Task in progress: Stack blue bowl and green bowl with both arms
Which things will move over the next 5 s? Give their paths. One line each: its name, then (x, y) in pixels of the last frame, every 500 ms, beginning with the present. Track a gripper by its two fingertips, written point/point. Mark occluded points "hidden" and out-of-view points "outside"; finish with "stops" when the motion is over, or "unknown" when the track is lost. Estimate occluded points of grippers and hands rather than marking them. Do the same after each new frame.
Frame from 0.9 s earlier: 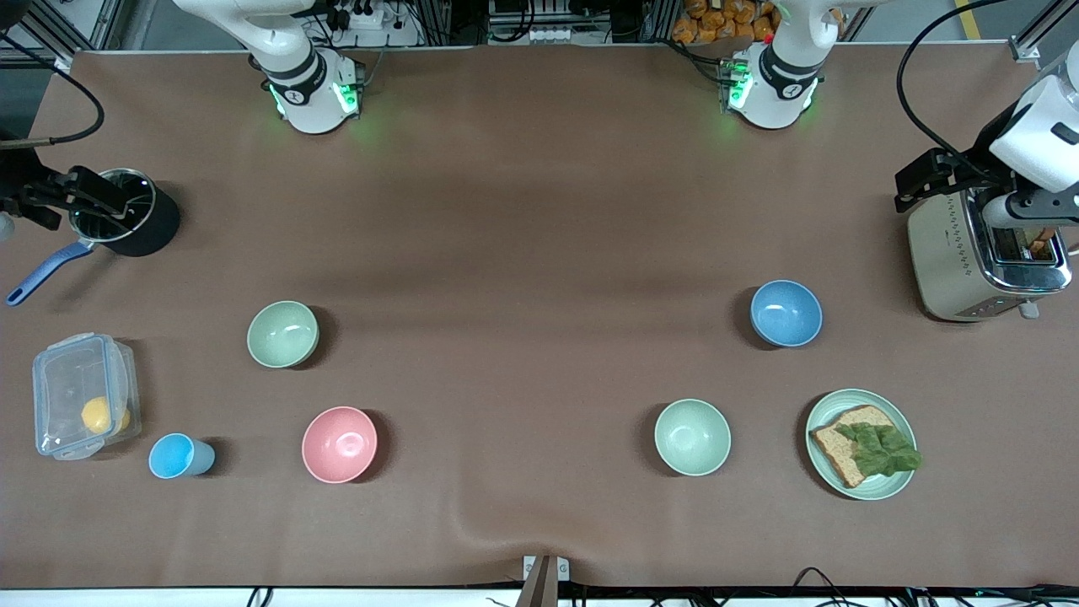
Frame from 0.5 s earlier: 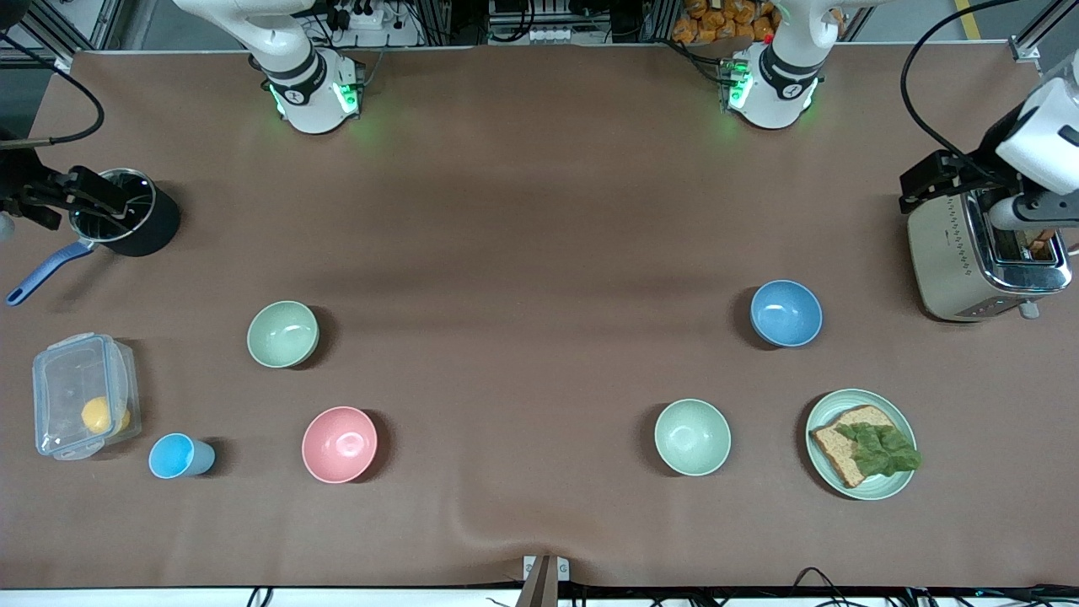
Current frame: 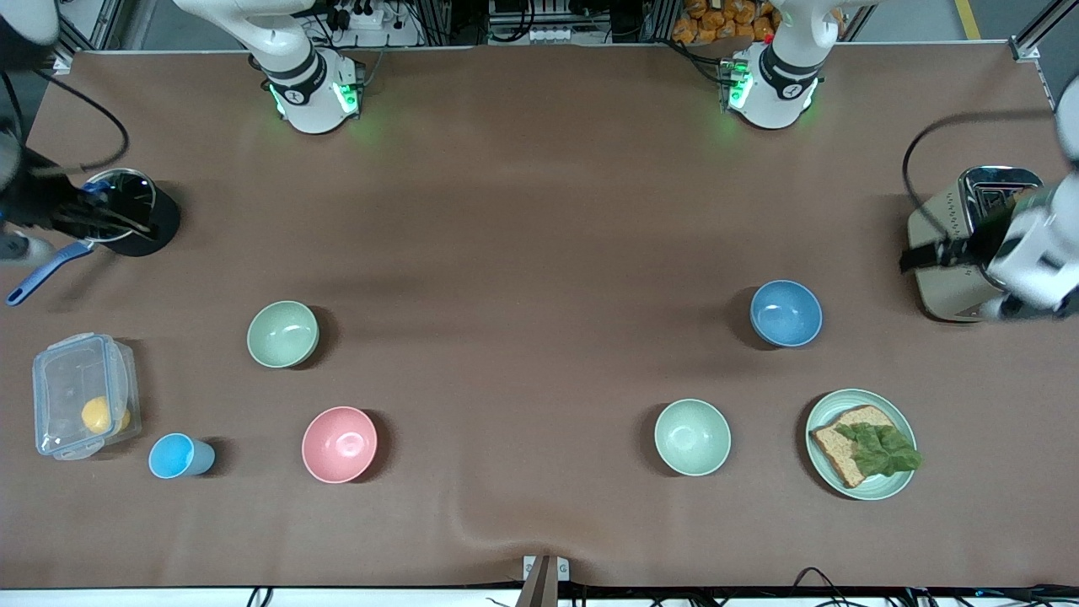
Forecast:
green bowl: (282, 334) (282, 334) (282, 334) (282, 334) (284, 334) (308, 330) (386, 325) (467, 321) (514, 319) stops
blue bowl: (786, 314) (786, 314) (786, 314) (786, 314) (785, 314) (783, 318) (779, 324) (766, 329) (731, 330) (657, 325) (584, 320)
robot's left gripper: (903, 268)/(964, 261) (833, 330)/(882, 324) (804, 315)/(850, 311) (795, 310)/(833, 307) (800, 309)/(819, 307) (810, 311)/(812, 311) (826, 325)/(828, 325) (796, 327)/(799, 327) (771, 326)/(773, 325) (724, 318)/(726, 318) (621, 301)/(624, 300)
robot's right gripper: (91, 234)/(156, 235) (179, 305)/(232, 305) (228, 329)/(273, 331) (237, 328)/(280, 329) (250, 328)/(276, 327) (269, 331)/(271, 331) (349, 333)/(351, 332) (444, 326)/(447, 325) (487, 317)/(491, 317) (436, 323)/(469, 333) (427, 316)/(454, 350)

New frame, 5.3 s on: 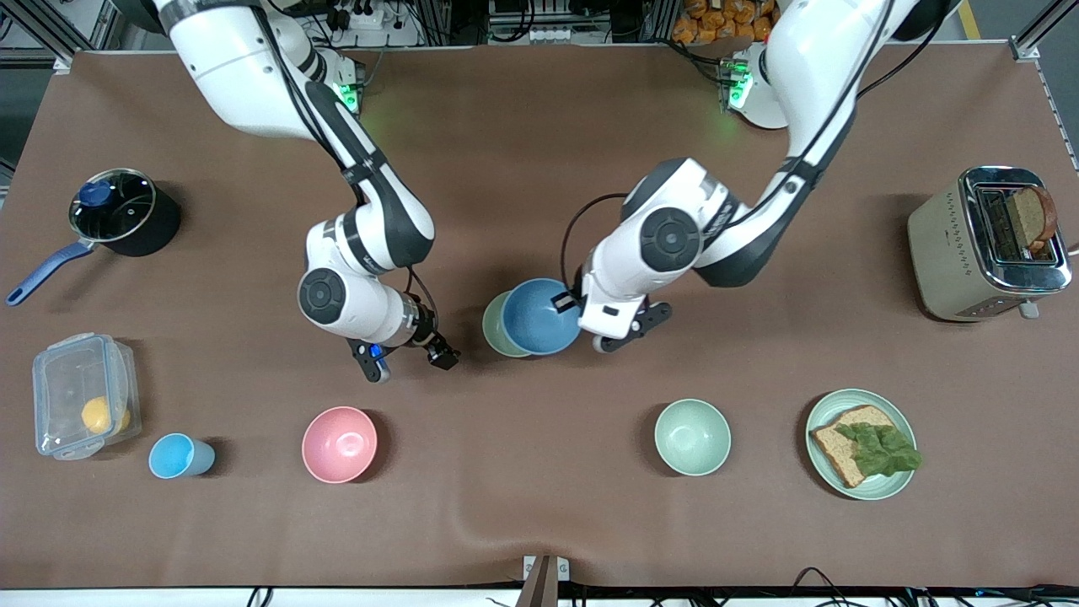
blue bowl: (541, 317) (519, 316) stops
robot's left gripper: (570, 299)/(572, 297) (546, 293)/(548, 291) (538, 302)/(540, 300) (538, 304)/(543, 301) (527, 324)/(560, 303) (653, 349)/(698, 318) (794, 325)/(851, 303) (882, 261)/(950, 251) (891, 231)/(959, 224) (893, 225)/(963, 218) (893, 222)/(962, 215)
robot's right gripper: (434, 318)/(456, 354) (438, 321)/(459, 358) (448, 323)/(467, 360) (449, 324)/(467, 361) (460, 319)/(478, 356) (448, 325)/(471, 359) (403, 337)/(438, 365) (313, 324)/(358, 341) (180, 295)/(237, 292) (51, 224)/(120, 214) (21, 219)/(94, 210)

